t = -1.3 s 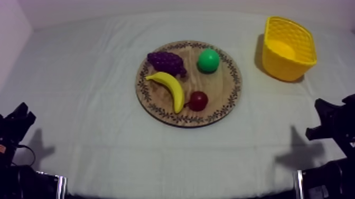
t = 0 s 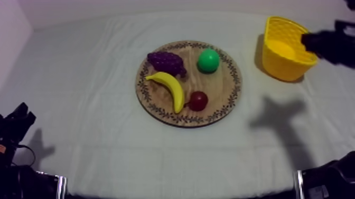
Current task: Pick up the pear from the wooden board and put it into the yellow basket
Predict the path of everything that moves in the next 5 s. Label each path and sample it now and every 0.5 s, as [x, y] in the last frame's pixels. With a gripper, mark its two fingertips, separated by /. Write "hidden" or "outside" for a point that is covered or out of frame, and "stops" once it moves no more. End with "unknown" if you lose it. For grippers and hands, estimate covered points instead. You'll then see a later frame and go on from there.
round green fruit: [209, 61] [209, 61] [209, 61] [209, 61] [209, 61] [207, 65] [217, 53] [261, 23] [297, 27] [291, 45] [287, 52]
robot's right gripper: [301, 40]/[305, 39] [231, 26]/[235, 26] [203, 62]/[232, 55] [201, 62]/[232, 55] [193, 66]/[221, 58] [196, 65]/[218, 58] [198, 65]/[220, 57] [260, 7]/[282, 7] [288, 36]/[308, 36] [280, 45]/[299, 45] [279, 49]/[296, 50]

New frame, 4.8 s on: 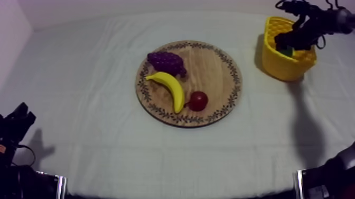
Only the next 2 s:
round green fruit: [285, 50] [292, 54] [291, 54] stops
robot's right gripper: [273, 50]/[294, 50] [304, 48]/[306, 48] [325, 74]/[325, 74] [318, 106]/[318, 106] [317, 102]/[317, 102]

